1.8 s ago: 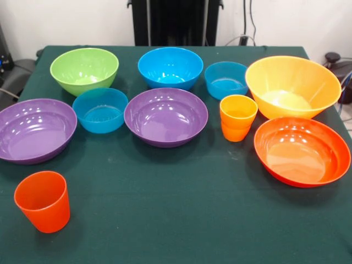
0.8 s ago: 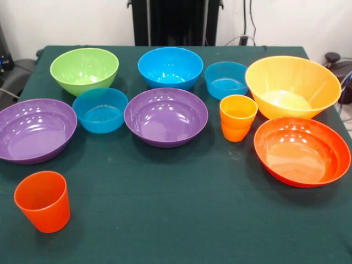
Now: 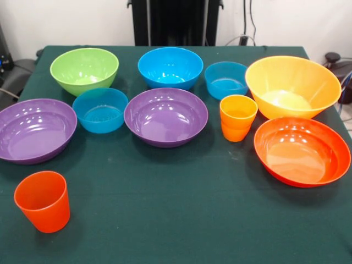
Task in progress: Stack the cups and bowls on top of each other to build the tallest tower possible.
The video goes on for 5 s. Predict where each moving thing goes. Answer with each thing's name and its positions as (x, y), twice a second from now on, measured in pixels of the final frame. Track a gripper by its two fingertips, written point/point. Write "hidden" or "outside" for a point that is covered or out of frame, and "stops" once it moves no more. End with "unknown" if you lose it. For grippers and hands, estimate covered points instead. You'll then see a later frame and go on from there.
gripper: outside (275, 10)/(254, 9) (263, 36)/(243, 35) (249, 54)/(230, 53) (249, 57)/(231, 56) (243, 57)/(226, 55) (243, 57)/(225, 55) (243, 56)/(225, 55) (250, 54)/(233, 53) (259, 53)/(242, 52) (258, 56)/(240, 53)

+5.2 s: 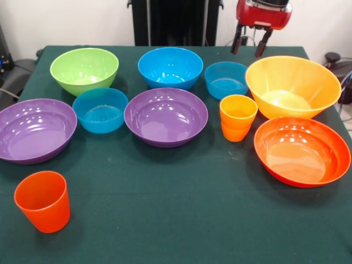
gripper: (257, 57)/(239, 54) (257, 57)/(239, 54) (255, 57)/(237, 55) (254, 54)/(236, 52) (254, 49)/(235, 46) (254, 48)/(234, 45) (253, 49)/(233, 46) (252, 50)/(232, 47) (252, 50)/(232, 47) (250, 52)/(230, 49) (249, 53)/(229, 50)

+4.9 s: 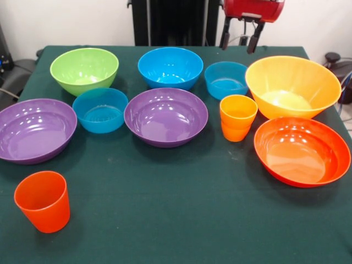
gripper: (249, 53)/(229, 50) (250, 53)/(230, 51) (252, 54)/(232, 51) (252, 54)/(232, 51) (252, 54)/(232, 51) (253, 55)/(232, 52) (234, 58)/(213, 55) (209, 55)/(188, 51) (207, 53)/(186, 49) (210, 54)/(190, 51) (219, 55)/(199, 53)

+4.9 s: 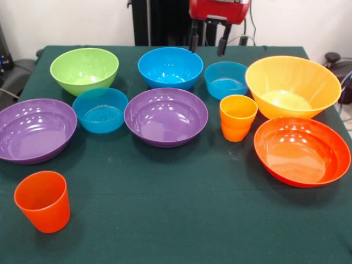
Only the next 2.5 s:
gripper: (217, 55)/(197, 52) (220, 57)/(199, 54) (219, 71)/(199, 68) (219, 84)/(200, 82) stops

